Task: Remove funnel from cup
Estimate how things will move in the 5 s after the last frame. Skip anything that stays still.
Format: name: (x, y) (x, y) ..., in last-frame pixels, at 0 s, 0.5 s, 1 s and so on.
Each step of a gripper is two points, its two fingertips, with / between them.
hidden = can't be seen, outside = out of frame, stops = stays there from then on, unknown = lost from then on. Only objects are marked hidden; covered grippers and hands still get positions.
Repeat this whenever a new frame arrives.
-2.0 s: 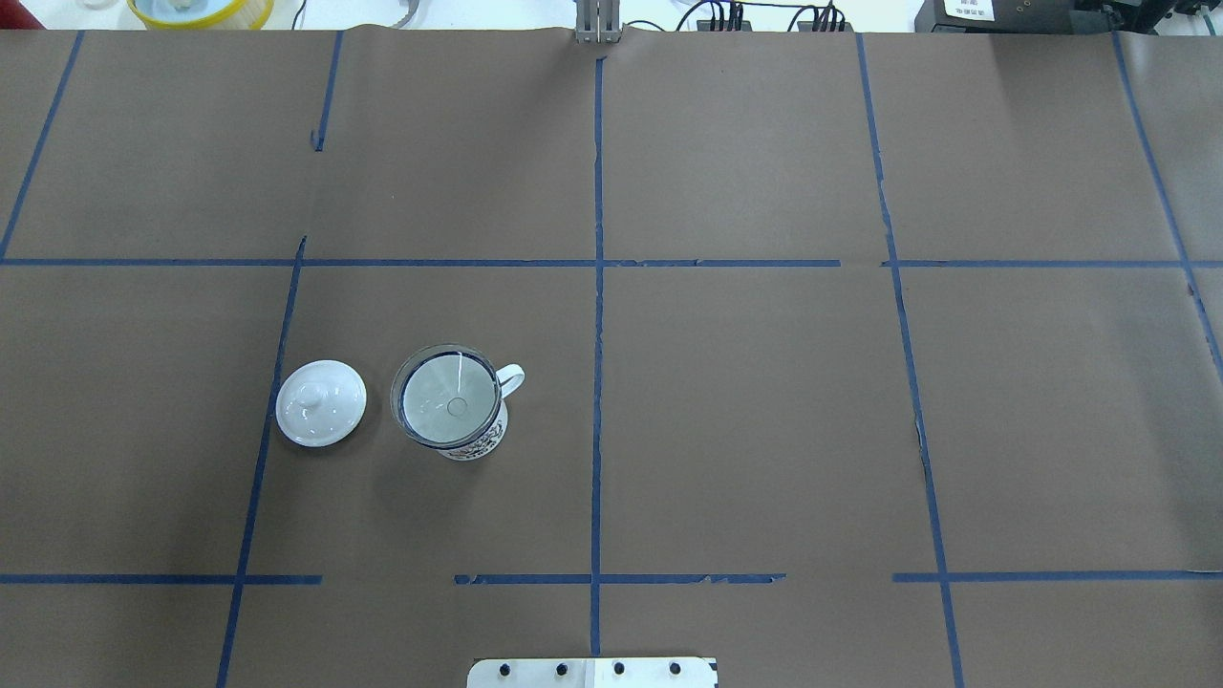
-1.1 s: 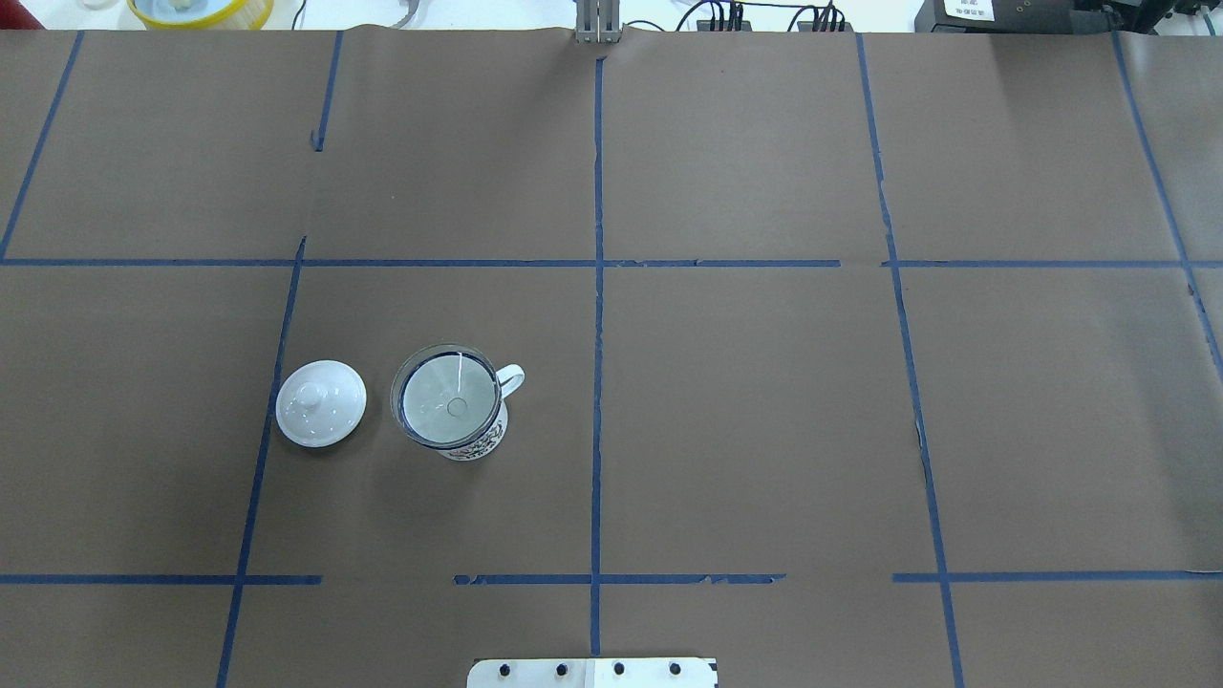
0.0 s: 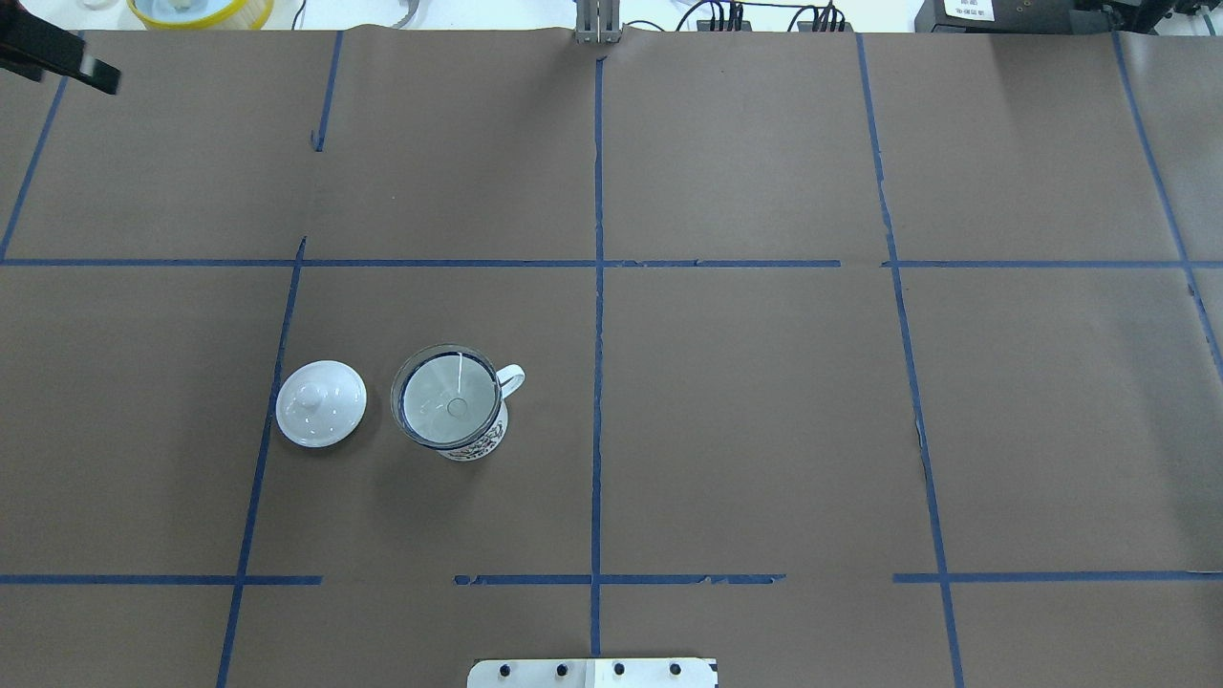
clear glass funnel: (447, 398) (447, 398) (447, 398) (447, 398) (441, 387) (422, 357) (403, 326) (421, 264) (439, 188) (404, 153) (386, 161)
robot's left gripper: (46, 72)/(116, 84) (306, 220)/(381, 210) (431, 341)/(513, 324) (453, 379)/(532, 364) (475, 386)/(517, 379) (493, 384)/(497, 383) (468, 341)/(472, 341) (460, 218)/(463, 216) (465, 133)/(466, 130) (406, 105)/(407, 102) (392, 121)/(394, 117)

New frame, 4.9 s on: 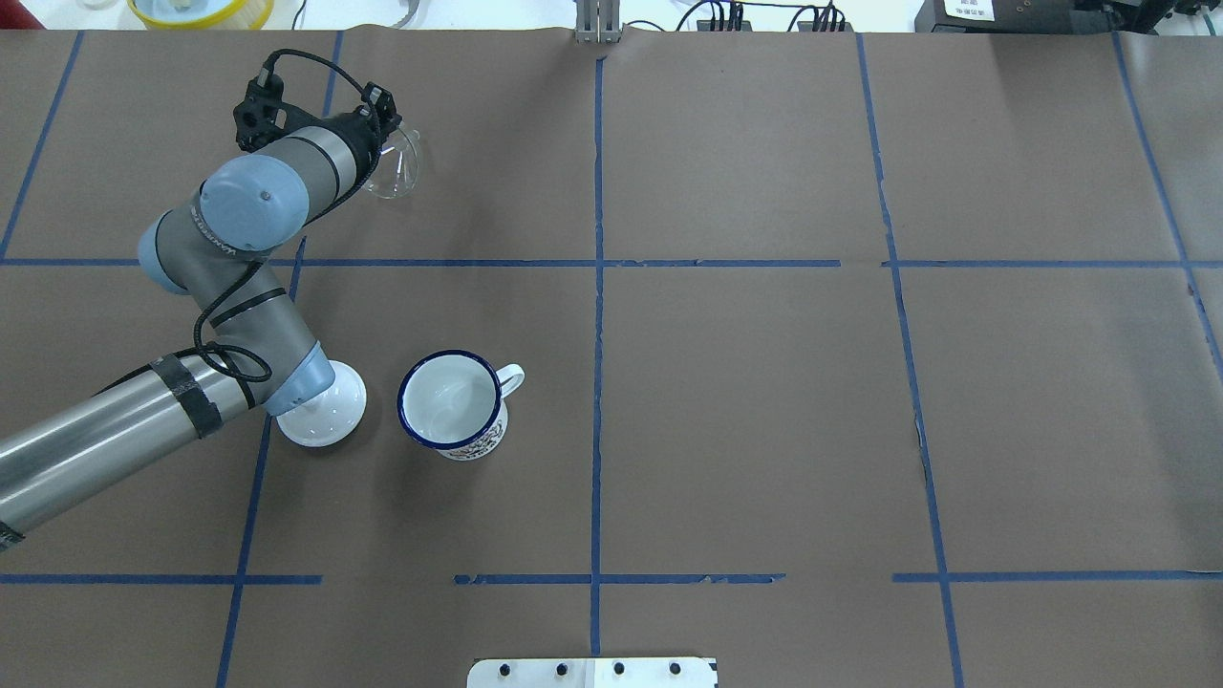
robot's left gripper: (393, 119)/(394, 116) (386, 130)/(398, 104) (370, 126)/(409, 75) (322, 163)/(392, 141) (213, 220)/(297, 217) (214, 308)/(293, 320) (244, 343)/(317, 357) (275, 369)/(340, 383) (288, 386)/(345, 399) (285, 388)/(340, 401) (297, 391)/(330, 399)

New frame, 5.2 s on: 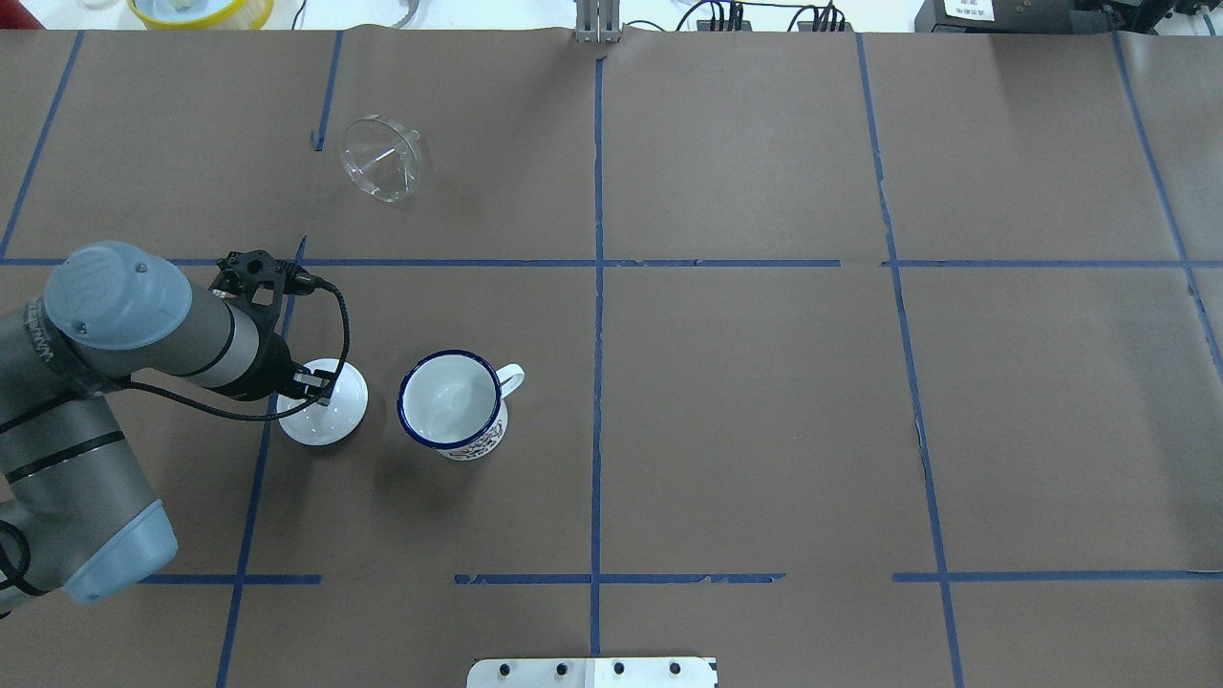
white round lid: (323, 401) (292, 361) (296, 332) (341, 339) (399, 359) (446, 378) (447, 392) stops
robot's left gripper: (300, 391)/(326, 397) (271, 353)/(299, 358) (251, 317)/(286, 320) (349, 327)/(385, 327) (421, 351)/(453, 350) (424, 363)/(456, 362) (426, 379)/(458, 378) stops

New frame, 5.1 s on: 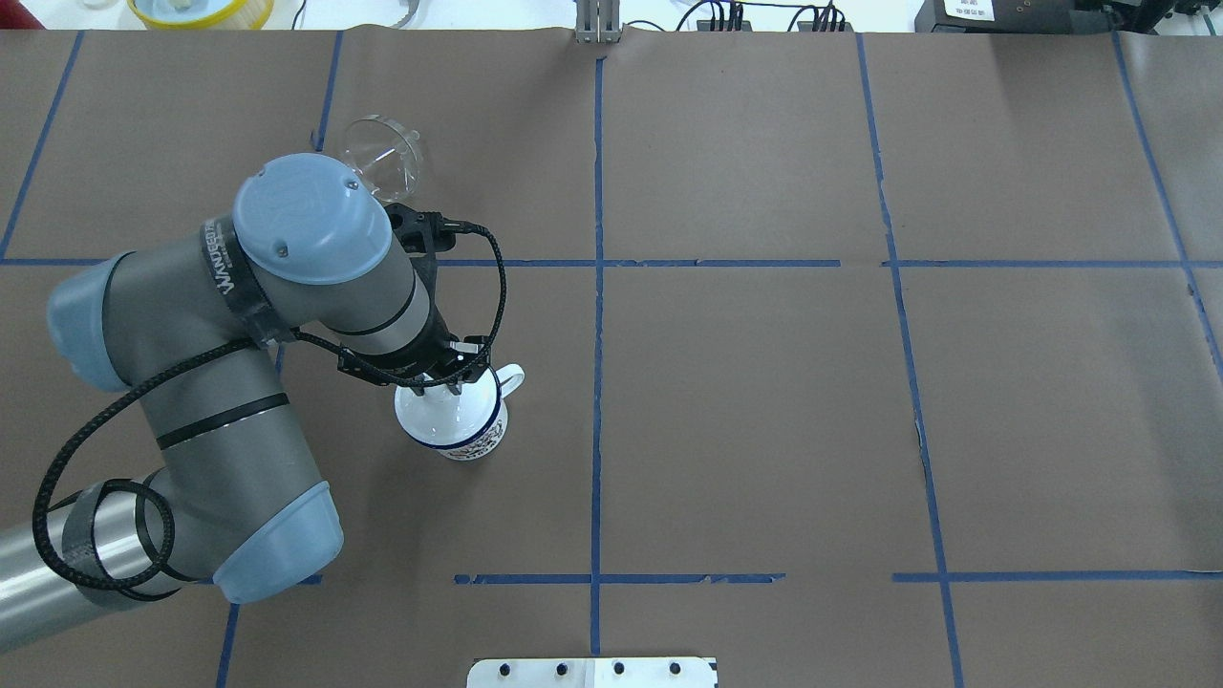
robot's left gripper: (425, 386)/(456, 385) (424, 386)/(455, 385) (415, 385)/(463, 385) (377, 363)/(462, 368) (179, 249)/(265, 270) outside outside outside outside outside outside

